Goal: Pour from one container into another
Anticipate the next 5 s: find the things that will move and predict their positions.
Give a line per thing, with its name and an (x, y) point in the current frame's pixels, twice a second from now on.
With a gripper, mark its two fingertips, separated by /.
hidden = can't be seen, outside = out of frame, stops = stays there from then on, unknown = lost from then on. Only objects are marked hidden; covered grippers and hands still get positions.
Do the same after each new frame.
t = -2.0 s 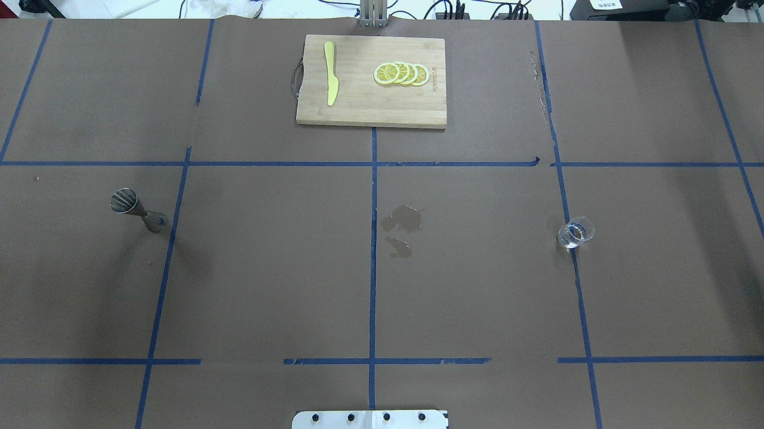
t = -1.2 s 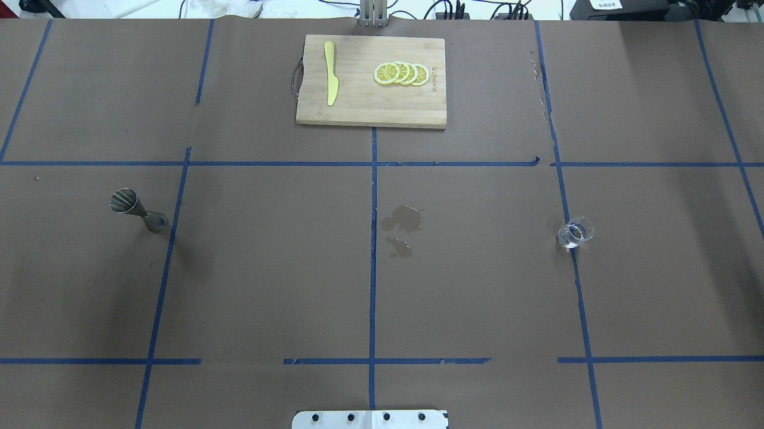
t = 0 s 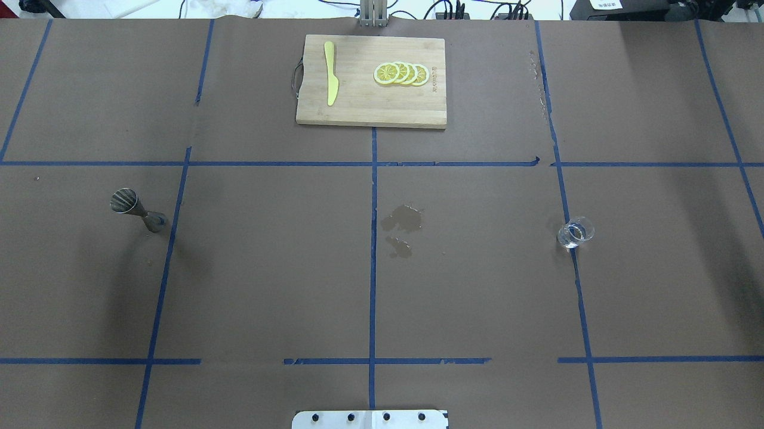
robot's left gripper: outside outside outside/(15, 100) (12, 115)/(53, 131) (49, 160)/(90, 169) (67, 189)/(111, 196) (82, 208)/(128, 216) (109, 219)/(153, 227) (124, 221)/(167, 229) stops

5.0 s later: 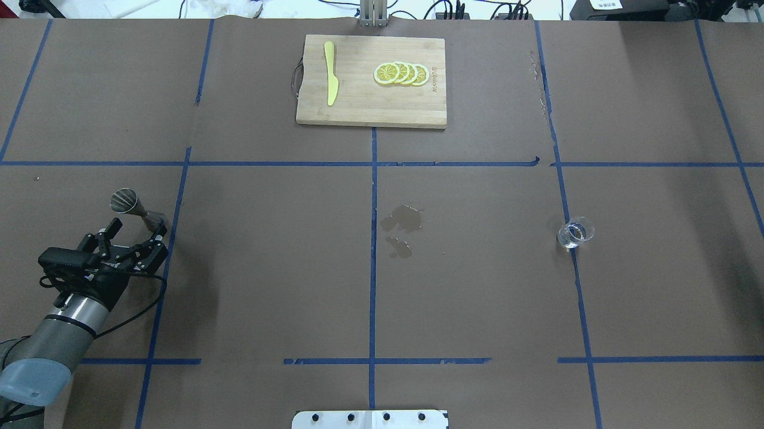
steel jigger: (138, 211) (138, 211) (138, 211) (138, 211) (136, 208) (136, 202) (142, 191) (151, 184) (156, 183) stops
robot's left gripper: (125, 221)/(166, 227) (128, 219)/(170, 224) (121, 209)/(163, 214) (128, 202)/(166, 206) (142, 200)/(154, 202) (144, 197)/(154, 198) (156, 183)/(166, 185) (162, 179)/(172, 181) (169, 177)/(179, 179) stops
robot's right gripper: outside outside outside outside outside outside outside (724, 160)/(759, 156) (654, 168)/(690, 169) (595, 208)/(637, 204) (568, 241)/(615, 233)

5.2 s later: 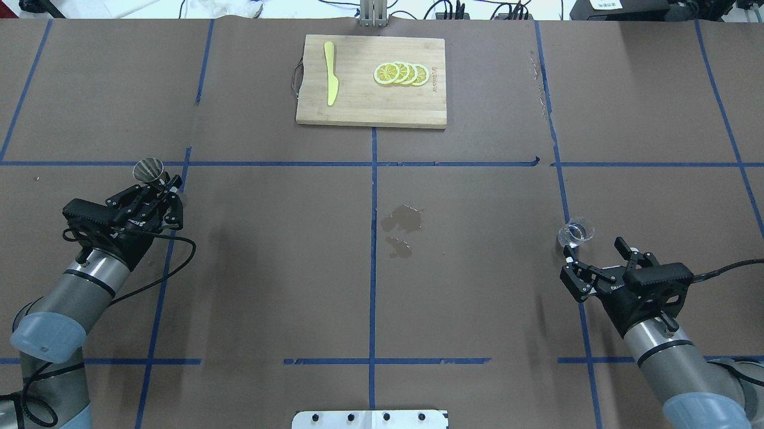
steel jigger: (161, 181) (161, 181) (161, 181) (161, 181) (161, 181) (161, 181) (161, 181) (162, 181) (162, 181) (190, 179) (233, 177)
clear glass measuring cup: (575, 234) (575, 234) (575, 234) (575, 234) (575, 234) (575, 234) (575, 234) (561, 224) (546, 213) (511, 202) (465, 189)
robot's left gripper: (173, 176)/(182, 179) (172, 176)/(182, 178) (172, 176)/(182, 179) (171, 176)/(181, 179) (171, 176)/(181, 179) (171, 176)/(181, 178) (171, 176)/(181, 178) (171, 176)/(181, 178) (172, 176)/(182, 178) (192, 173)/(201, 176) (242, 171)/(252, 175)
robot's right gripper: (565, 245)/(613, 238) (551, 245)/(597, 241) (554, 245)/(599, 242) (554, 245)/(599, 242) (554, 239)/(598, 238) (551, 234)/(594, 233) (557, 228)/(585, 227) (551, 221)/(575, 221) (532, 205)/(556, 205) (489, 195)/(514, 194) (446, 184)/(473, 181)

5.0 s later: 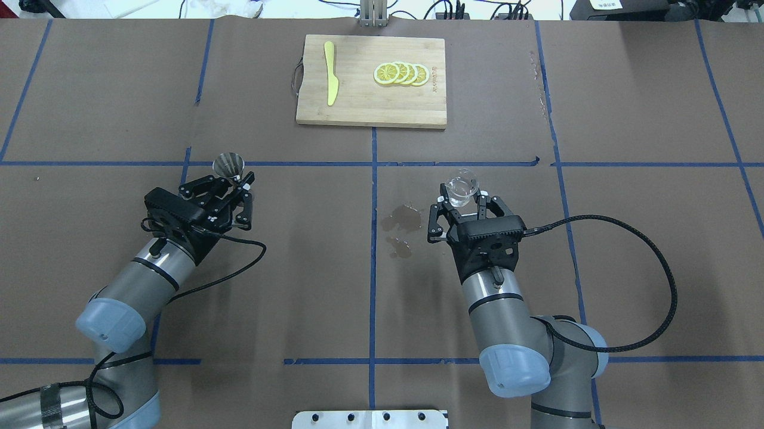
steel jigger: (236, 176) (295, 192) (342, 208) (355, 222) (358, 229) (362, 231) stops
clear glass measuring cup: (461, 188) (440, 192) (422, 195) (411, 199) (406, 202) (403, 211) (398, 213) (394, 212) stops
robot's left gripper: (247, 172)/(256, 176) (310, 192)/(318, 199) (352, 207)/(359, 215) (367, 223)/(374, 231) (370, 231)/(376, 239) (373, 233)/(380, 241) (376, 233)/(382, 241) stops
robot's right gripper: (443, 183)/(471, 180) (426, 186)/(455, 180) (403, 193)/(433, 184) (393, 195)/(423, 185) (390, 199)/(419, 188) (389, 207)/(418, 195) (384, 212)/(413, 199) (380, 211)/(408, 196) stops

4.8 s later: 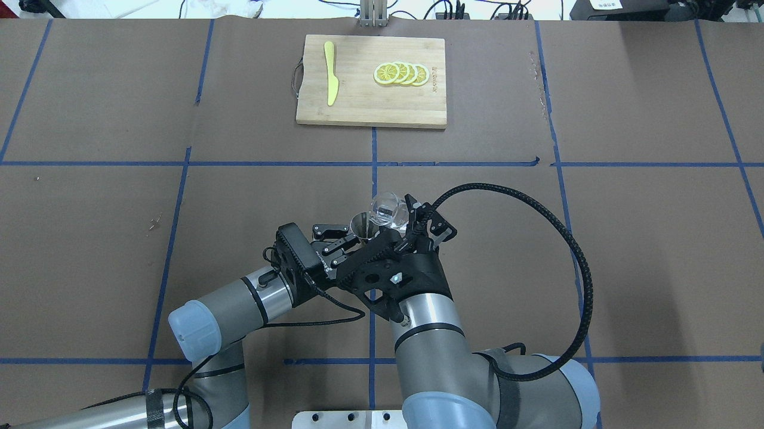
clear glass measuring cup: (389, 212) (391, 208) (392, 205) (389, 204) (384, 203) (382, 203) (383, 202) (384, 202) (385, 200) stops
robot's right gripper: (383, 213)/(407, 194) (388, 208)/(410, 189) (390, 207)/(411, 186) (387, 205)/(407, 184) (382, 204)/(401, 182) (382, 203)/(399, 180) (385, 202)/(399, 178) (386, 201)/(399, 176) (389, 198)/(401, 174) stops

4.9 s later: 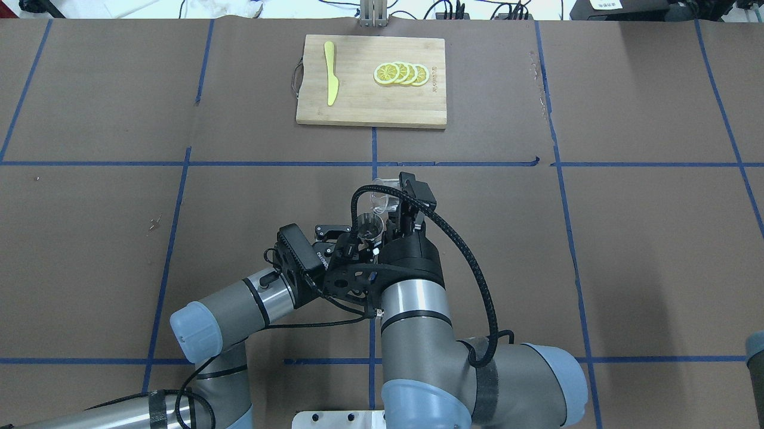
steel jigger: (369, 231) (369, 231) (369, 231) (369, 231) (368, 229) (363, 222) (344, 204) (292, 183) (217, 170) (111, 179) (68, 189)
clear glass measuring cup: (388, 197) (388, 197) (387, 197) (384, 198) (383, 198) (404, 200) (444, 202) (479, 200) (494, 196) stops
robot's left gripper: (382, 232)/(389, 241) (382, 232)/(389, 241) (383, 232)/(389, 241) (383, 232)/(389, 240) (383, 230)/(390, 238) (379, 221)/(386, 230) (362, 202)/(370, 210) (306, 173)/(315, 178) (219, 158)/(229, 163) (121, 170)/(131, 174) (76, 181)/(86, 185)
robot's right gripper: (393, 195)/(404, 171) (393, 195)/(402, 171) (392, 195)/(401, 171) (385, 196)/(400, 173) (378, 196)/(400, 176) (383, 197)/(414, 184) (423, 200)/(453, 193) (460, 196)/(490, 191) (474, 192)/(504, 188) stops

